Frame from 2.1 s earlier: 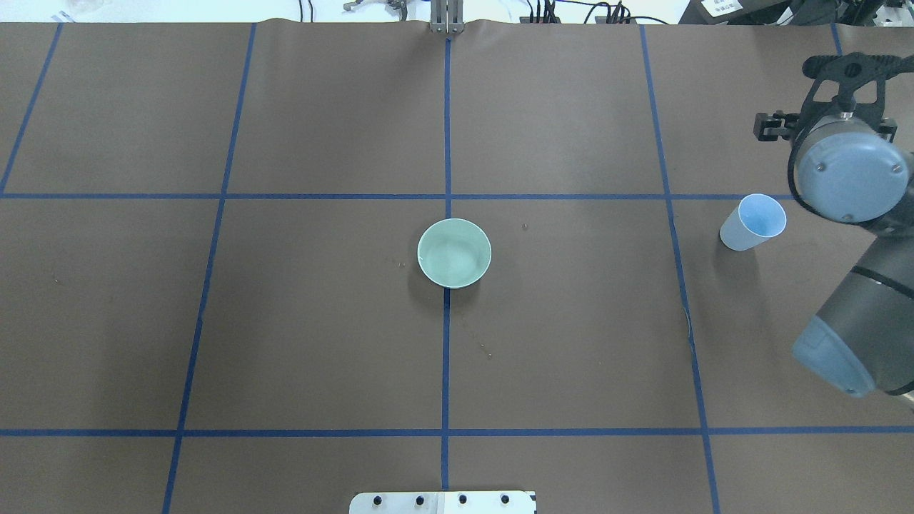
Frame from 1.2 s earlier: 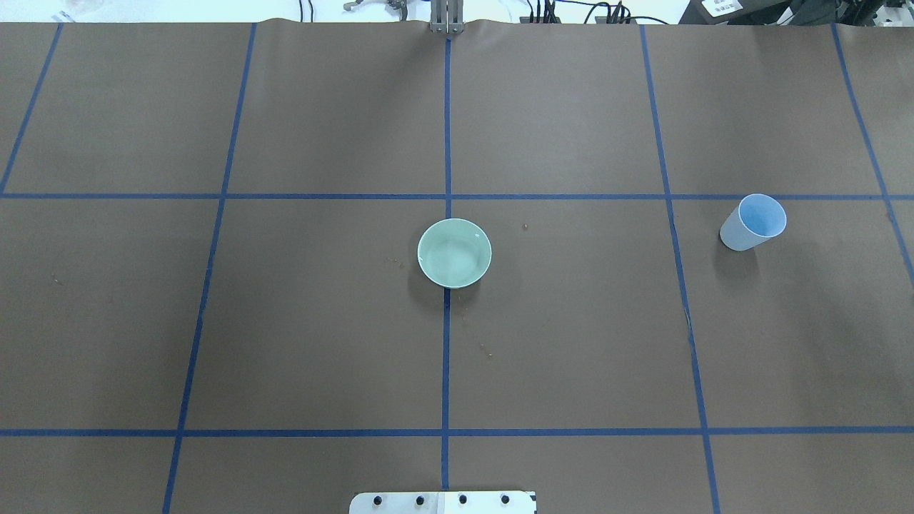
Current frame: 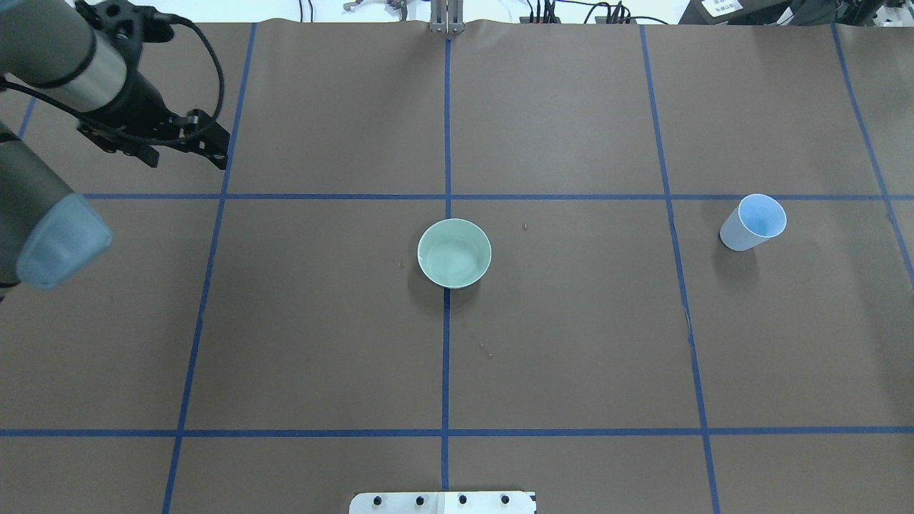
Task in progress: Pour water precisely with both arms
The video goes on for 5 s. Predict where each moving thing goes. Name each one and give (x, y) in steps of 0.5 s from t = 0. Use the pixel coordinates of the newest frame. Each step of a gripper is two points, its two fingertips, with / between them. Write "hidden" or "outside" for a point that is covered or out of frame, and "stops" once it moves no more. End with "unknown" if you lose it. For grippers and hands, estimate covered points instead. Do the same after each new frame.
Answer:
pale green bowl: (454, 254) (454, 254) (454, 254) (454, 254) (454, 254) (454, 254) (457, 254) (458, 246) (404, 230) (268, 216) (138, 207)
robot's left gripper: (159, 161)/(222, 163) (275, 210)/(334, 212) (354, 238)/(409, 237) (391, 247)/(442, 246) (405, 250)/(438, 250) (416, 256)/(433, 255) (426, 256)/(427, 256) (426, 249)/(427, 249) (383, 229)/(384, 228) (240, 212)/(241, 212) (102, 201)/(103, 201)

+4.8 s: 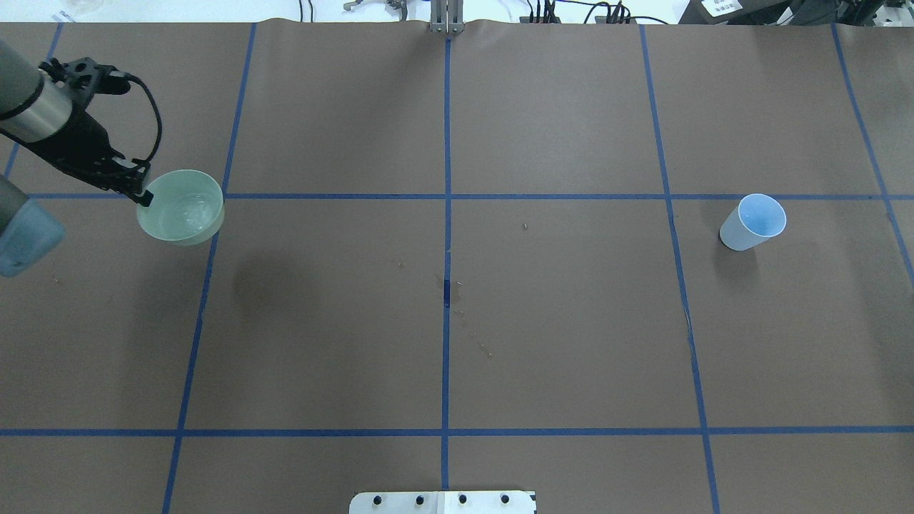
pale green bowl: (180, 207) (88, 208) (41, 215) (40, 219) (39, 224) stops
robot's left gripper: (153, 203)/(154, 203) (56, 200)/(57, 200) (14, 206)/(15, 207) (7, 217)/(8, 217) (9, 218)/(10, 218) (13, 216)/(15, 216) (9, 212)/(22, 216) outside/(20, 203) outside outside outside

